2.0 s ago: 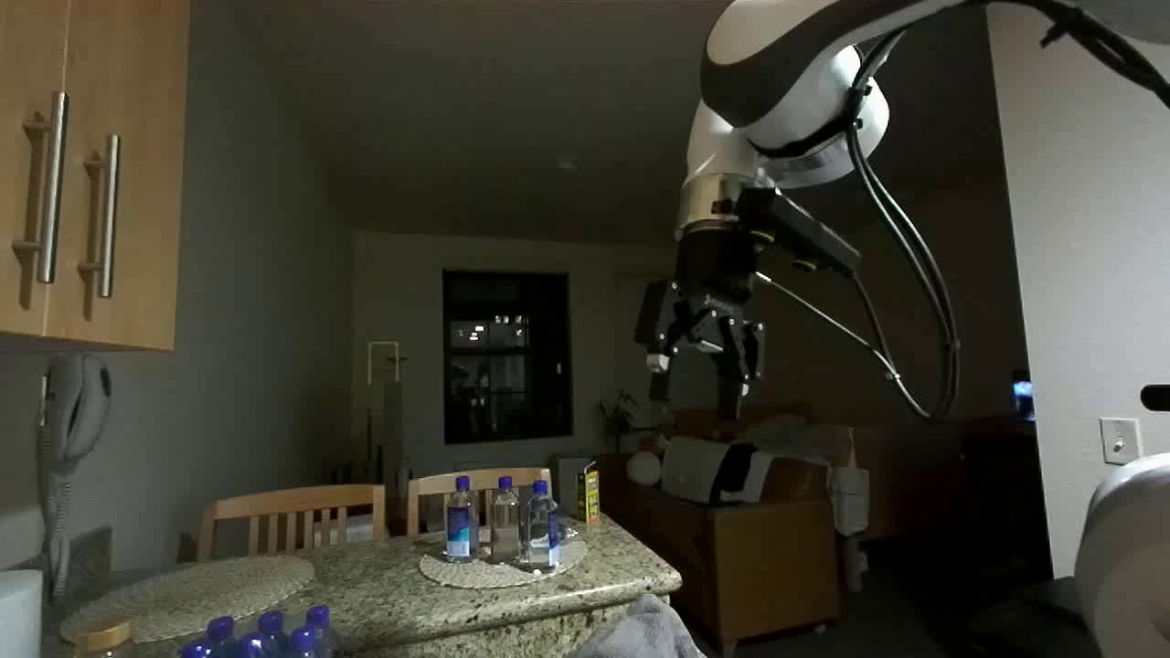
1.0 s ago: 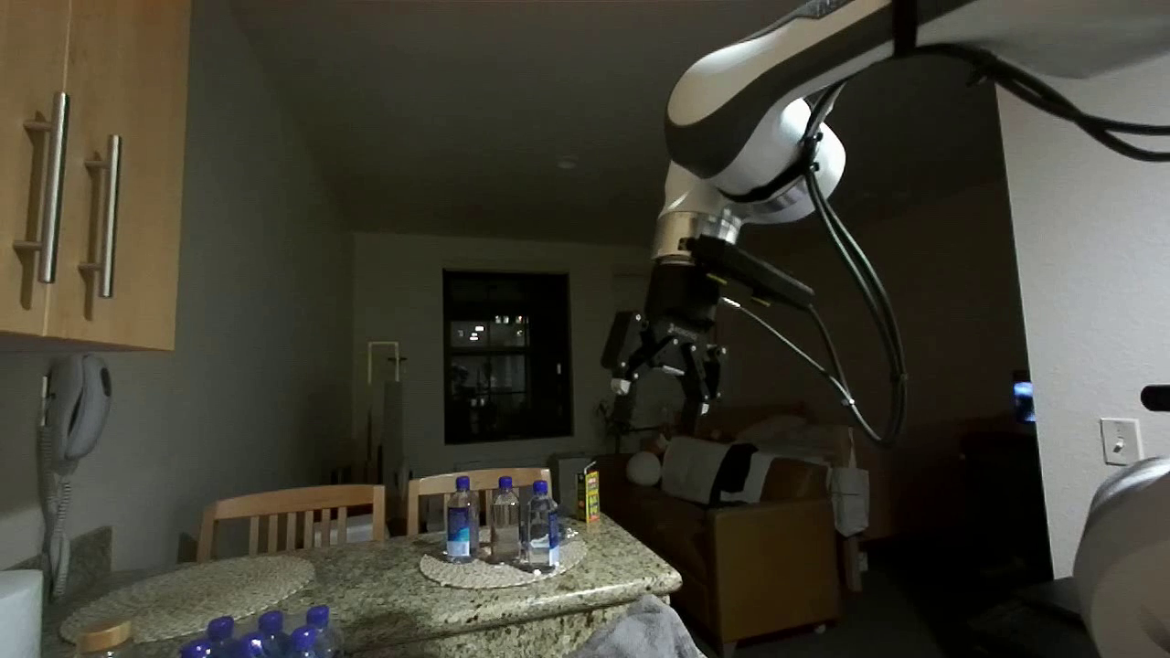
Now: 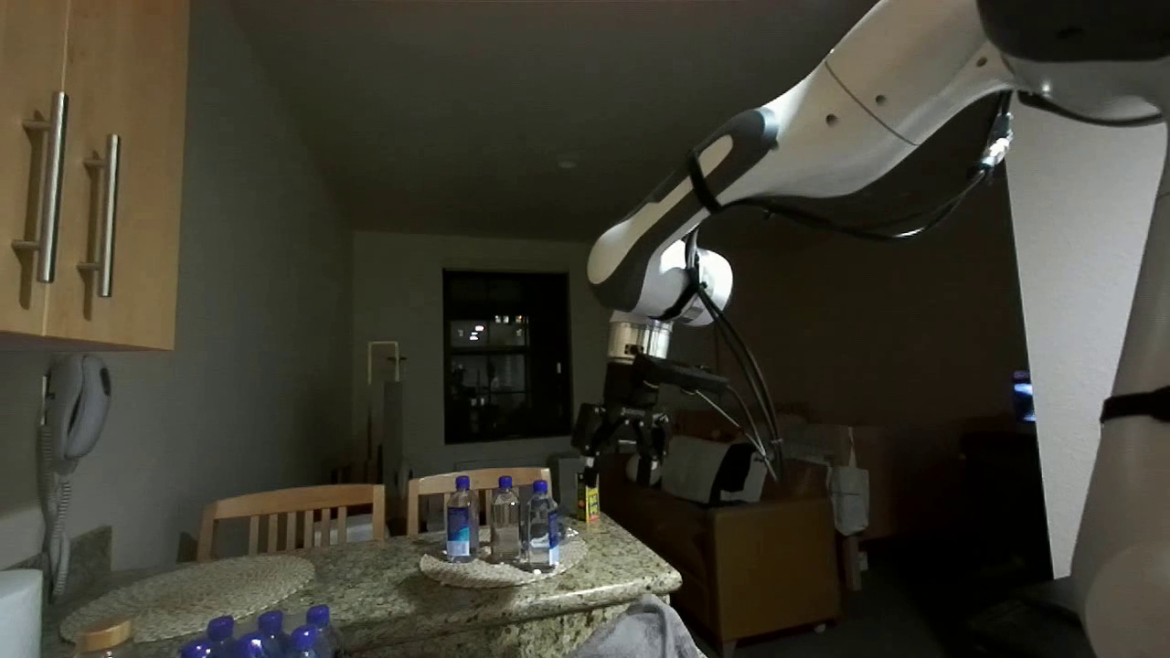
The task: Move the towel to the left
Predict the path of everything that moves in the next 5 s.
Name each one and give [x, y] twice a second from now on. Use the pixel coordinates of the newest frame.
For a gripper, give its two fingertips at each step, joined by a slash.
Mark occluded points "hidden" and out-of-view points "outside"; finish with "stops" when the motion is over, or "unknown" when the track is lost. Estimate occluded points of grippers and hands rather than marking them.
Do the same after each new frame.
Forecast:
gripper: [642, 487]/[592, 487] [639, 489]/[591, 490] [668, 491]/[622, 493] [696, 509]/[648, 514] [694, 511]/[646, 516] [695, 548]/[647, 557] [692, 580]/[645, 592] [698, 603]/[650, 617] [679, 627]/[634, 634] [656, 633]/[636, 636] [648, 631]/[642, 631]

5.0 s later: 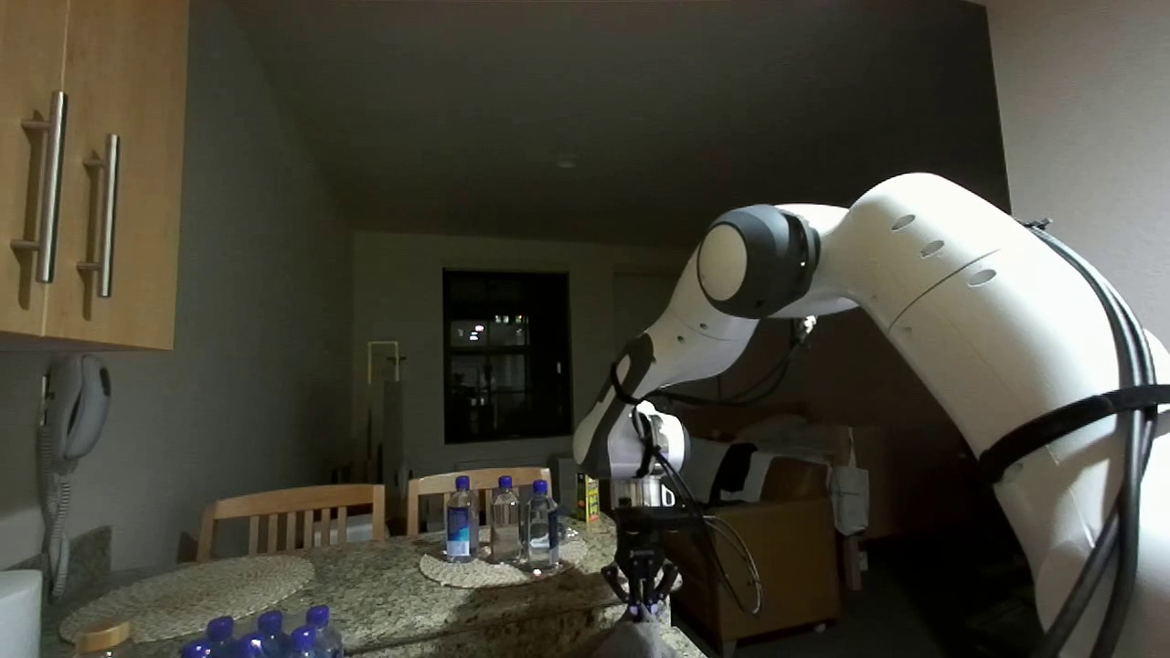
grey towel: [636, 642] [629, 633] [617, 618] [595, 607] [569, 603] [547, 603] [525, 603] [486, 605] [452, 618] [429, 642] hidden
gripper: [648, 631]/[642, 631] [634, 601]/[628, 601] [615, 572]/[610, 572] [599, 553]/[594, 553] [566, 540]/[560, 541] [545, 537]/[540, 538] [518, 539]/[513, 540] [485, 539]/[479, 540] [465, 568]/[459, 569] [438, 618]/[430, 619] outside

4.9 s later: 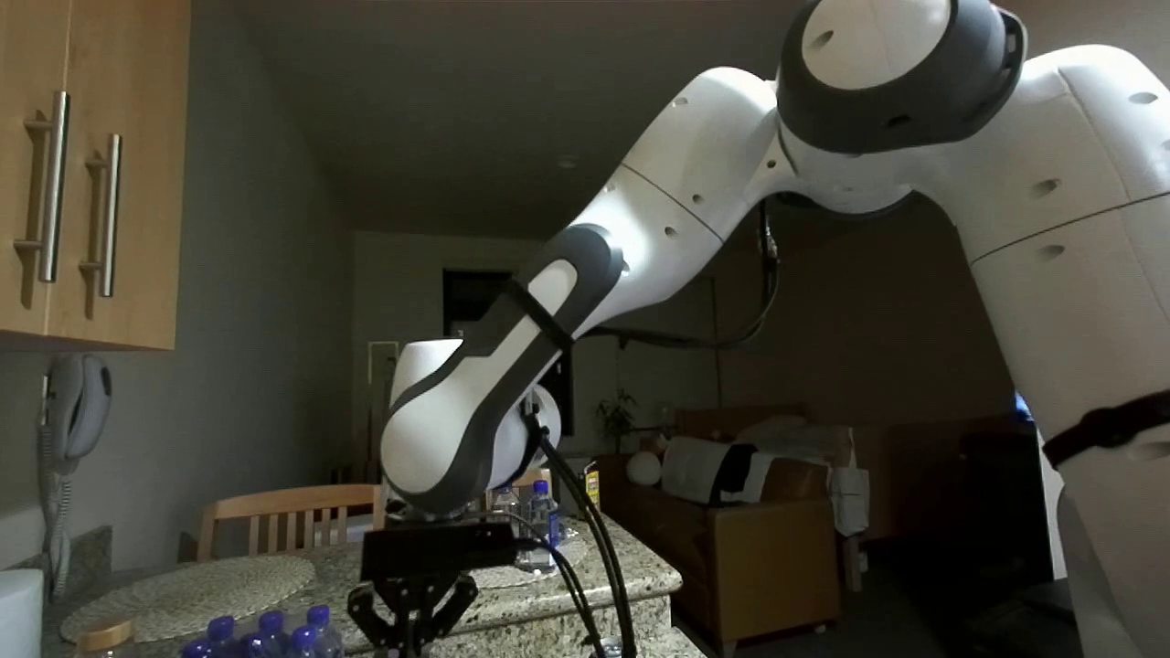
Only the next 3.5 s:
gripper: outside outside outside [399, 656]/outside [437, 627]/[358, 648] [474, 620]/[392, 647] [507, 609]/[419, 645] [493, 595]/[405, 614]

